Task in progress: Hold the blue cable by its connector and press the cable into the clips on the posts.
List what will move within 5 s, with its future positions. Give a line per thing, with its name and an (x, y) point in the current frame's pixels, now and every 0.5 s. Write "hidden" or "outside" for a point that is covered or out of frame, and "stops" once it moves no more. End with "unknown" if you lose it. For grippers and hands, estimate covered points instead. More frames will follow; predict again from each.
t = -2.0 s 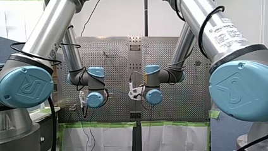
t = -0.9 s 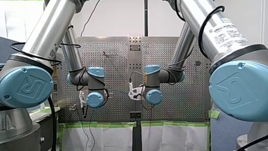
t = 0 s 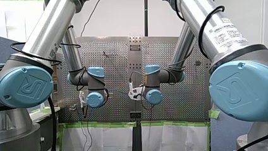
blue cable with connector: (103, 107) (103, 107) (103, 107) (103, 107) (103, 107) (103, 107) (102, 108) (101, 112) (100, 113) (100, 108) (101, 104)
robot's left gripper: (105, 92) (105, 92) (105, 92) (105, 92) (105, 92) (105, 92) (105, 92) (95, 99) (91, 104) (98, 98) (104, 86)
robot's right gripper: (143, 90) (143, 90) (143, 90) (143, 90) (143, 90) (143, 89) (143, 89) (142, 98) (141, 96) (136, 83) (135, 77)

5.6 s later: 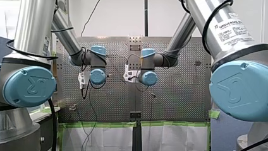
blue cable with connector: (103, 100) (100, 96) (97, 92) (97, 90) (96, 89) stops
robot's left gripper: (103, 77) (103, 71) (103, 62) (101, 59) (101, 57) (103, 56) (101, 54) (99, 53) (97, 54) stops
robot's right gripper: (136, 75) (134, 70) (133, 66) (130, 62) (129, 59) (131, 56) (128, 56) (126, 54) (126, 56) stops

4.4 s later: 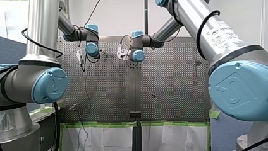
blue cable with connector: (95, 88) (95, 88) (95, 88) (95, 88) (96, 88) (96, 88) (97, 88) (98, 89) (99, 89) stops
robot's left gripper: (98, 54) (98, 56) (97, 53) (99, 56) (98, 57) (98, 57) (97, 59) (98, 62) (97, 59) (100, 56) (101, 51)

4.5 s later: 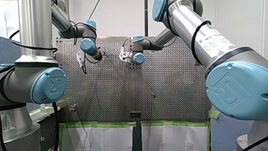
robot's left gripper: (100, 56) (101, 51) (101, 50) (101, 50) (103, 51) (105, 52) (106, 53) (108, 55) (112, 51) (113, 48) (114, 49)

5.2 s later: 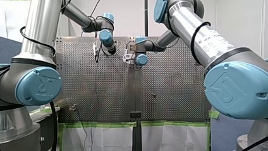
robot's left gripper: (114, 51) (114, 52) (112, 57) (111, 53) (111, 51) (112, 49) (114, 48) (116, 50) (118, 55) (124, 64) (125, 68)
robot's right gripper: (133, 60) (133, 60) (133, 61) (133, 61) (133, 61) (133, 62) (133, 64) (136, 67) (141, 68) (143, 69) (149, 74)

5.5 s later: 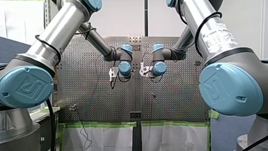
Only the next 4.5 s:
blue cable with connector: (105, 87) (106, 86) (106, 85) (107, 85) (109, 85) (112, 86) (114, 87) (115, 88) stops
robot's left gripper: (128, 75) (130, 76) (134, 83) (137, 85) (140, 88) (142, 87) (142, 95) (143, 99) (145, 99) (147, 100)
robot's right gripper: (151, 75) (156, 80) (158, 84) (158, 85) (160, 89) (163, 96) (166, 97) (164, 97) (167, 97) (169, 96)

